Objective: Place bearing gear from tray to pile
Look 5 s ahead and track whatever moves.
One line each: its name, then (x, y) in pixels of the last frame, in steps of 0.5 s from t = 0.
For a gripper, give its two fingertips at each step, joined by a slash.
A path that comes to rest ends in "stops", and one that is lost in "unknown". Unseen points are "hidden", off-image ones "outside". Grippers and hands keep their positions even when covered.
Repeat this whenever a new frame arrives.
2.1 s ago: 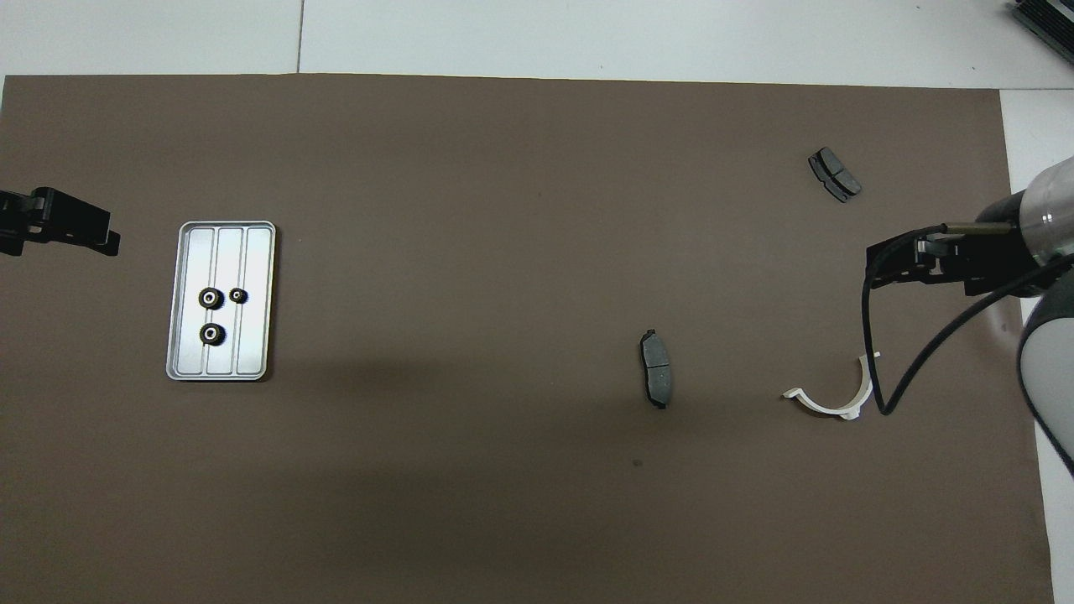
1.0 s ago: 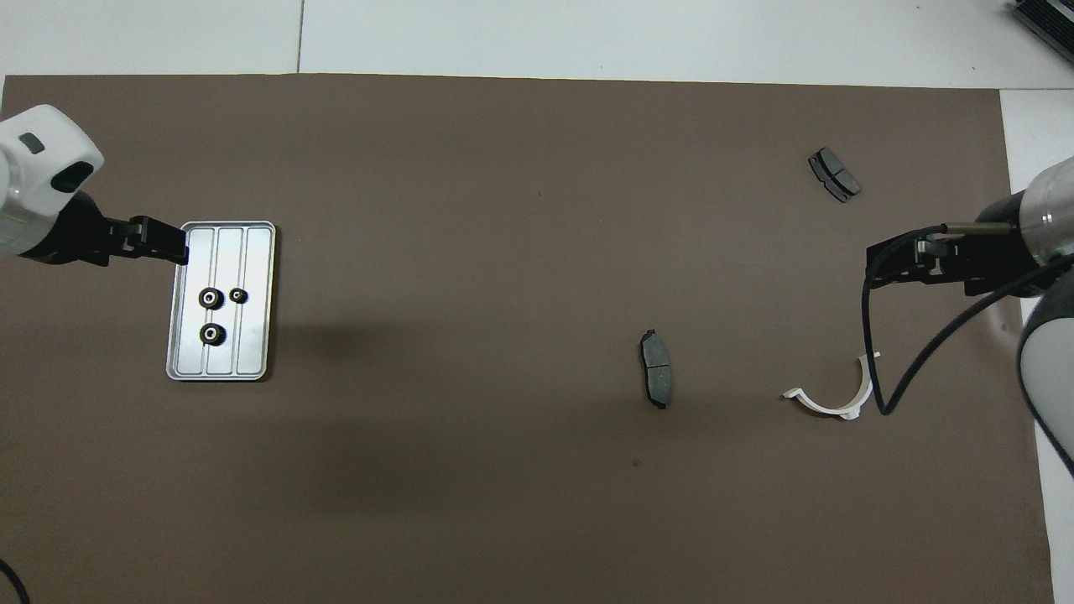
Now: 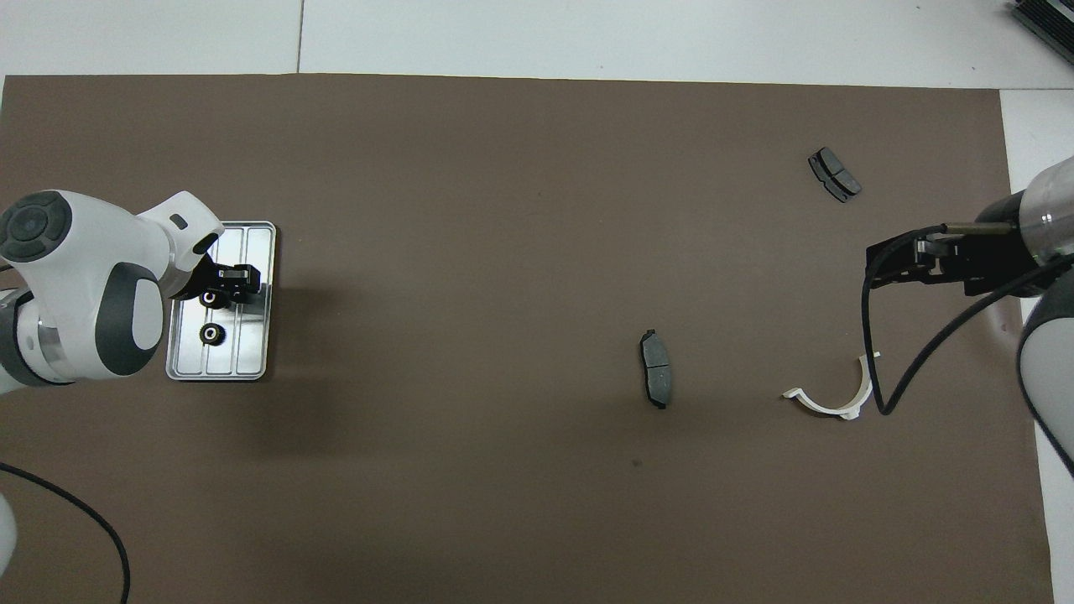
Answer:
small black bearing gear: (238, 295) (239, 295) (250, 294) (281, 265) hidden hidden (527, 341) (527, 341) (527, 341) (527, 341) hidden
robot's left gripper: (250, 282)/(215, 283) (249, 290)/(230, 290) (248, 289)/(233, 289) (305, 255)/(289, 256) (474, 303)/(459, 303) (541, 336)/(506, 335) (473, 272)/(414, 281) (285, 237)/(223, 247) (223, 268)/(163, 272) (222, 272)/(175, 275) (224, 281)/(182, 283)
robot's right gripper: (967, 282)/(874, 276) (967, 282)/(874, 276) (967, 282)/(874, 276) (967, 282)/(874, 276) (967, 282)/(874, 276) (967, 282)/(874, 276) (966, 283)/(873, 277) (884, 283)/(797, 285) (745, 299)/(669, 302) (633, 303)/(567, 301) (575, 320)/(514, 314)

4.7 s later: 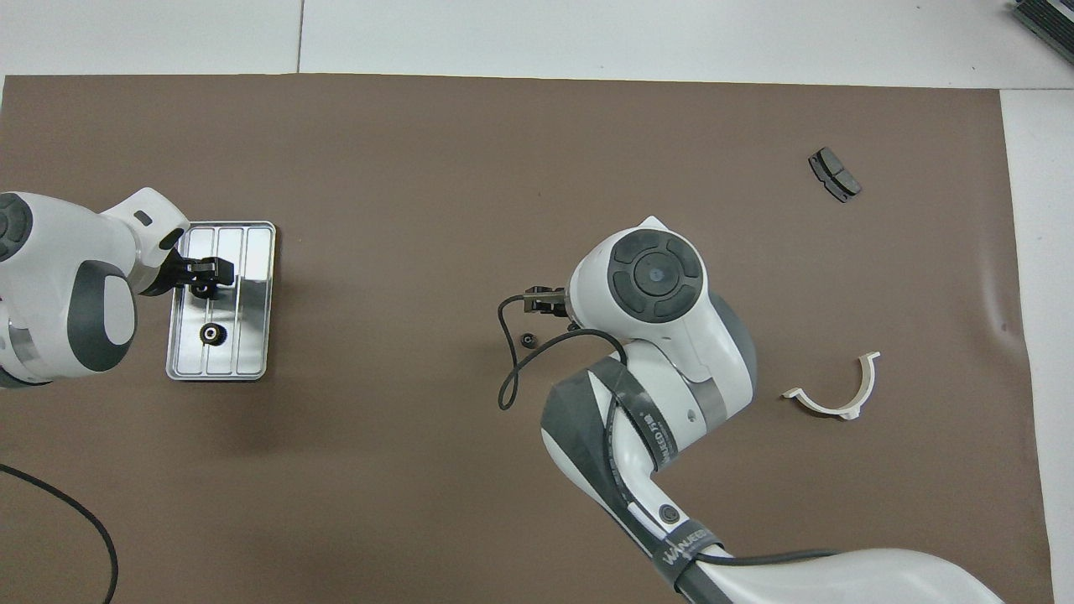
small black bearing gear: (527, 341) hidden hidden hidden hidden hidden hidden (800, 287) hidden hidden (800, 287)
large black bearing gear: (203, 287) (203, 287) (204, 287) (205, 273) (237, 263) hidden hidden (512, 337) stops
robot's left gripper: (225, 277)/(181, 280) (223, 281)/(186, 283) (216, 282)/(194, 283) (215, 268)/(193, 269) (272, 254)/(250, 257) (454, 295)/(432, 297) (522, 330)/(499, 331) (492, 279)/(438, 288) (290, 253)/(242, 264) (252, 304)/(205, 310) (230, 323)/(184, 328)
robot's right gripper: (604, 311)/(541, 307) (564, 320)/(506, 314) (547, 334)/(502, 327) (536, 334)/(521, 331) (568, 302)/(553, 299) (678, 265)/(663, 262) (758, 261)/(743, 259) (819, 276)/(801, 275) (807, 261)/(747, 260) (688, 280)/(627, 279) (574, 315)/(514, 311)

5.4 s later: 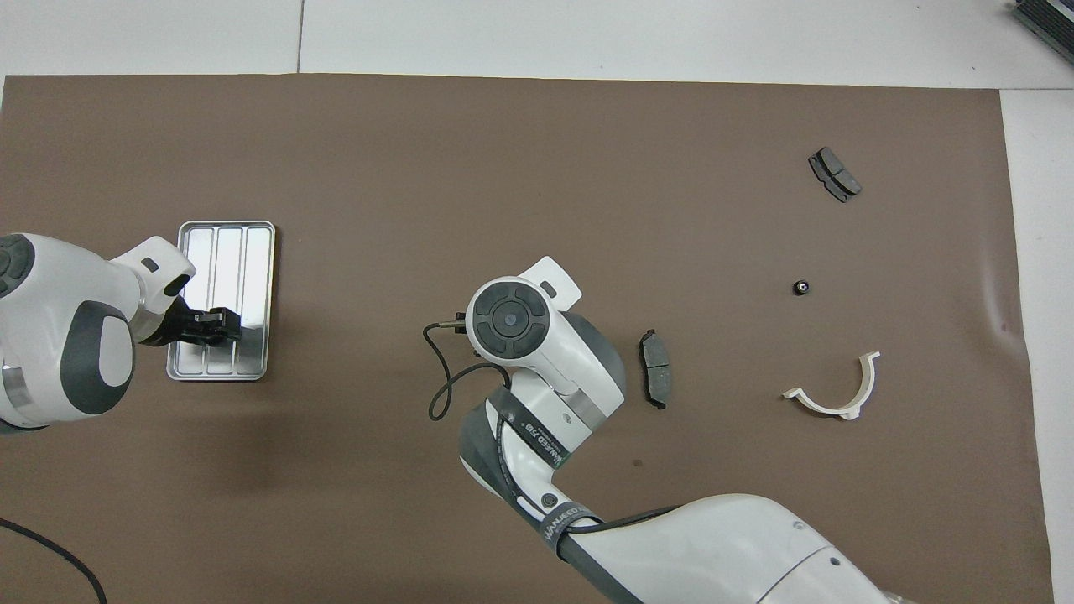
large black bearing gear: (211, 334) (211, 333) (229, 315) (331, 266) (500, 307) hidden hidden (507, 327) hidden hidden hidden
robot's left gripper: (232, 328)/(191, 332) (222, 329)/(199, 331) (211, 301)/(189, 302) (333, 255)/(309, 259) (500, 308)/(478, 309) (528, 314)/(476, 316) (398, 225)/(328, 232) (232, 229)/(152, 237) (184, 261)/(96, 271) (178, 274)/(92, 286) (170, 274)/(84, 287)
robot's right gripper: (540, 327)/(484, 324) (531, 335)/(496, 333) (537, 322)/(516, 320) (660, 282)/(637, 280) (732, 300)/(710, 299) (750, 300)/(692, 299) (693, 292)/(632, 293) (592, 303)/(532, 302) (543, 323)/(485, 322) (533, 323)/(490, 323) (524, 324)/(501, 324)

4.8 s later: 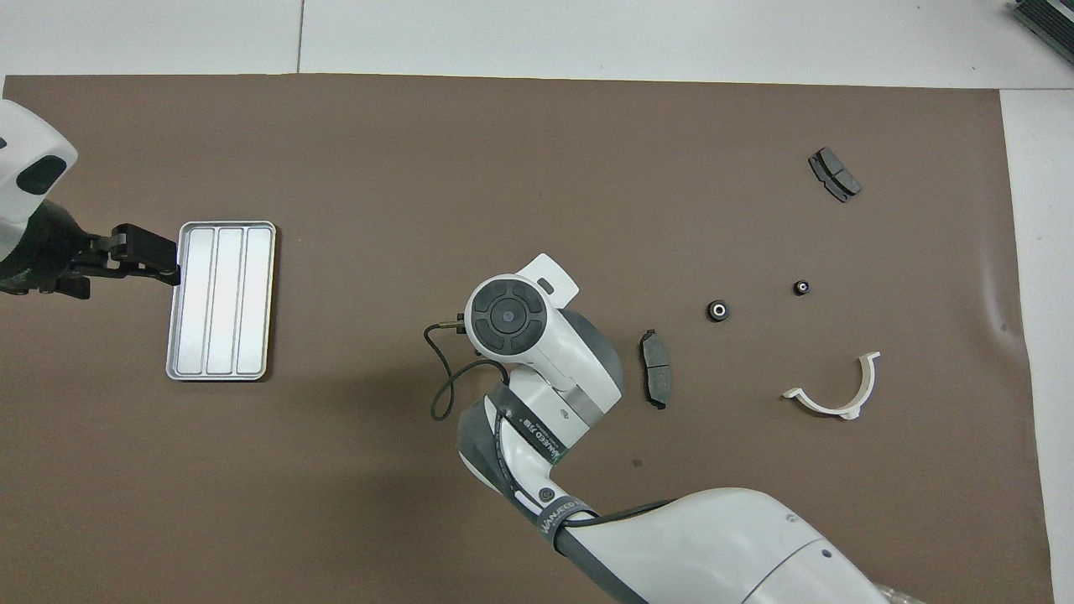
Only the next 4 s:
robot's right gripper: (531, 324)/(494, 324) (527, 317)/(506, 316) (623, 239)/(601, 238) (717, 204)/(696, 203) (749, 191)/(728, 189) (767, 183)/(714, 178) (827, 176)/(758, 170) (960, 219)/(870, 211) (1009, 274)/(912, 264)

